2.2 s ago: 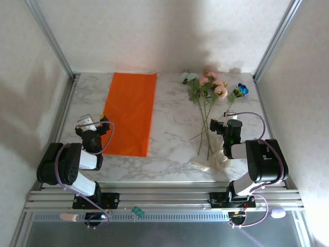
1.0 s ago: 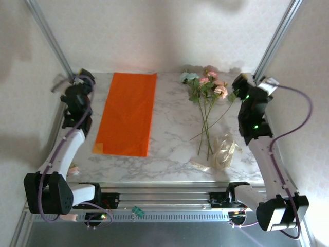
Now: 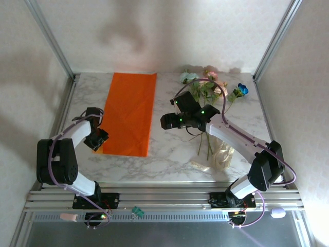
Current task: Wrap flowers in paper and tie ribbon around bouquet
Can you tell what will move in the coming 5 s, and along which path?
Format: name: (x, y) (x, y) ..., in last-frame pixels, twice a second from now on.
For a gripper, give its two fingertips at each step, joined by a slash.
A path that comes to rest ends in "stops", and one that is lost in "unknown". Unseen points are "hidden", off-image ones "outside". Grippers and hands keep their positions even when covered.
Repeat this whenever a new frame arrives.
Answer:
orange wrapping paper: (127, 114) (127, 115) (134, 116) (145, 118) (153, 119) (154, 120) (154, 120) (154, 119) (154, 118) (153, 117) (151, 116)
robot's left gripper: (98, 148)/(103, 142) (101, 138)/(101, 138) (157, 114)/(157, 114) (197, 139)/(197, 139) (212, 135)/(219, 145) (175, 103)/(188, 104) (148, 143)/(152, 137) (141, 144)/(146, 138) (134, 141)/(138, 136) (119, 127)/(124, 123) (116, 109)/(123, 105)
robot's right gripper: (164, 123)/(178, 121) (165, 123)/(179, 121) (178, 114)/(191, 117) (204, 108)/(215, 117) (201, 114)/(212, 122) (210, 107)/(220, 114) (196, 104)/(205, 110) (195, 103)/(198, 105) (196, 102)/(196, 102) (190, 131)/(190, 131) (186, 137)/(194, 141)

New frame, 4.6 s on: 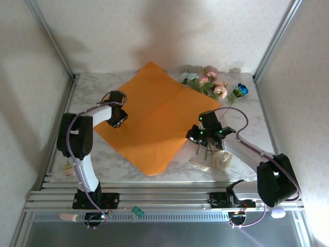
orange wrapping paper: (153, 118) (151, 116) (150, 114) (149, 114) (149, 114) (149, 115) (148, 120) (147, 124) stops
dark blue rose: (227, 110) (227, 110) (227, 110) (227, 110) (227, 110) (208, 77) (168, 83) (145, 102) (141, 104) stops
robot's left gripper: (117, 123)/(122, 119) (116, 105)/(124, 100) (141, 130)/(147, 125) (137, 133)/(143, 128) (129, 126)/(134, 120) (126, 136)/(130, 131) (128, 143)/(132, 138) (127, 146)/(132, 141) (130, 134)/(137, 130) (138, 128)/(144, 124) (133, 136)/(138, 131)
robot's right gripper: (187, 137)/(188, 137) (190, 131)/(200, 136) (221, 109)/(229, 115) (223, 112)/(230, 117) (227, 111)/(227, 111) (222, 70)/(222, 70) (158, 93)/(158, 93) (144, 95)/(144, 95) (148, 95)/(154, 97) (210, 96)/(217, 99) (207, 104)/(215, 107)

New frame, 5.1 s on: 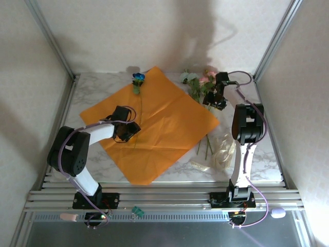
pink flower stems: (210, 104) (211, 103) (211, 103) (200, 100) (180, 97) (160, 93) (148, 93) (148, 99) (149, 102) stops
robot's left gripper: (132, 136)/(138, 131) (128, 137)/(133, 132) (129, 137)/(133, 132) (130, 136)/(135, 131) (134, 136)/(138, 131) (134, 139)/(138, 134) (134, 140)/(138, 136) (133, 142)/(137, 138) stops
robot's right gripper: (206, 105)/(214, 108) (202, 106)/(209, 109) (206, 109)/(207, 109) (222, 100)/(223, 100) (216, 73)/(217, 73) (156, 94)/(157, 94) (146, 99)/(146, 99) (145, 105)/(146, 105) (151, 97)/(159, 100) (200, 102)/(207, 103) (200, 105)/(205, 105)

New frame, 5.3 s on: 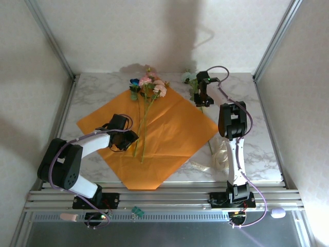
orange wrapping paper: (147, 131) (148, 130) (151, 129) stops
pale blue flower stem: (199, 102) (220, 87) (210, 73) (175, 85) (158, 95) (153, 97) (153, 98) stops
robot's left gripper: (131, 144)/(136, 140) (132, 143)/(137, 138) (142, 138)/(146, 134) (142, 131)/(146, 127) (143, 129)/(146, 126) (143, 131)/(146, 128) (135, 139)/(140, 135) (131, 168)/(139, 162) (141, 186)/(147, 179) (144, 184)/(148, 178) (149, 177)/(149, 177)
robot's right gripper: (200, 106)/(203, 106) (219, 98)/(219, 98) (216, 68)/(216, 68) (174, 88)/(175, 88) (157, 99)/(157, 100) (154, 101)/(154, 101) (152, 101)/(159, 104) (163, 103)/(171, 106) (165, 137)/(173, 140) stops

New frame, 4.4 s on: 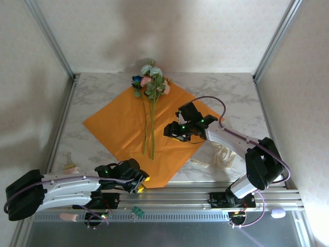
orange wrapping paper: (153, 128) (153, 128) (154, 127) (152, 124) (151, 123) stops
dark blue rose: (143, 107) (144, 108) (144, 108) (141, 107) (140, 107) (140, 107) (141, 107) (141, 107) (140, 106) (139, 105) (137, 104)
robot's left gripper: (143, 186)/(148, 179) (147, 180)/(147, 180) (152, 164)/(152, 164) (147, 155)/(147, 155) (145, 153)/(145, 153) (143, 153)/(143, 153) (123, 132)/(125, 126) (121, 137)/(122, 135) (120, 144)/(122, 143) (115, 140)/(120, 135) (130, 144)/(134, 141)
robot's right gripper: (165, 135)/(172, 137) (165, 135)/(172, 137) (171, 141)/(178, 143) (177, 161)/(184, 158) (163, 168)/(168, 156) (156, 159)/(158, 154) (156, 151)/(156, 151) (152, 142)/(152, 142) (151, 133)/(151, 133) (151, 131)/(151, 131) (152, 130)/(152, 130)

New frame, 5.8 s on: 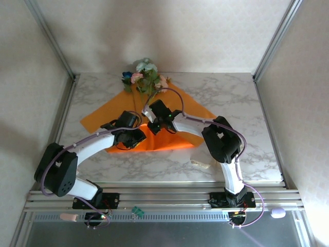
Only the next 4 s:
robot's left gripper: (140, 142)/(144, 139) (139, 142)/(143, 140) (139, 143)/(142, 142) (139, 145)/(141, 143) (139, 144)/(141, 143) (138, 148)/(141, 147) stops
robot's right gripper: (151, 125)/(151, 125) (152, 124)/(152, 124) (153, 124)/(153, 124) (155, 120)/(163, 117) (166, 151)/(171, 155) (162, 147)/(166, 153) (166, 151)/(168, 154) (169, 152)/(169, 153) (176, 152)/(177, 154)

